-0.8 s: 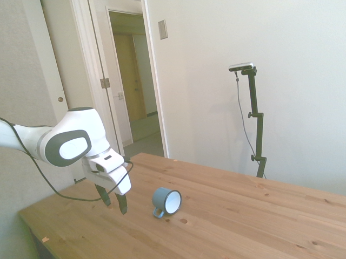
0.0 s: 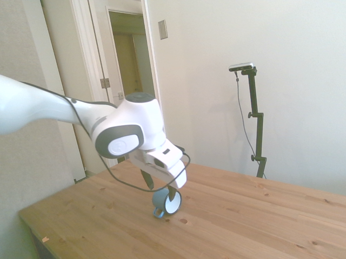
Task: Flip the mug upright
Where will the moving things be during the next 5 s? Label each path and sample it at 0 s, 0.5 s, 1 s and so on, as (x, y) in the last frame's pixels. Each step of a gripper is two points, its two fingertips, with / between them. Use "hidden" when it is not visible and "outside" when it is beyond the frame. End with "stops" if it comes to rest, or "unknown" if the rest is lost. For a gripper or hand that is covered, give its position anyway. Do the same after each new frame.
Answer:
blue enamel mug: (167, 202) (167, 202) (167, 202) (167, 202) (167, 202) (166, 202) (166, 201) (165, 199) (162, 194) (160, 188) (153, 191)
gripper: (173, 200)/(155, 188) (183, 205)/(166, 190) (170, 205)/(155, 189) (171, 200)/(156, 185) (171, 203)/(158, 187) (168, 200)/(155, 184) (166, 198)/(154, 182) (164, 195)/(156, 185) (160, 191)/(158, 189) (161, 188)/(161, 188) (136, 175)/(136, 175)

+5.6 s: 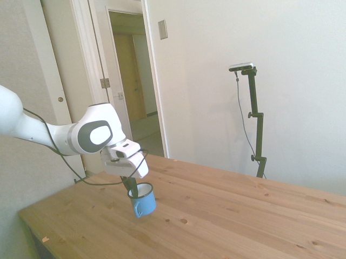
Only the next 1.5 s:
blue enamel mug: (142, 200) (154, 206) (158, 207) (158, 208)
gripper: (136, 194)/(136, 194) (149, 202)/(149, 202) (153, 203)/(153, 203) (154, 203)/(153, 203)

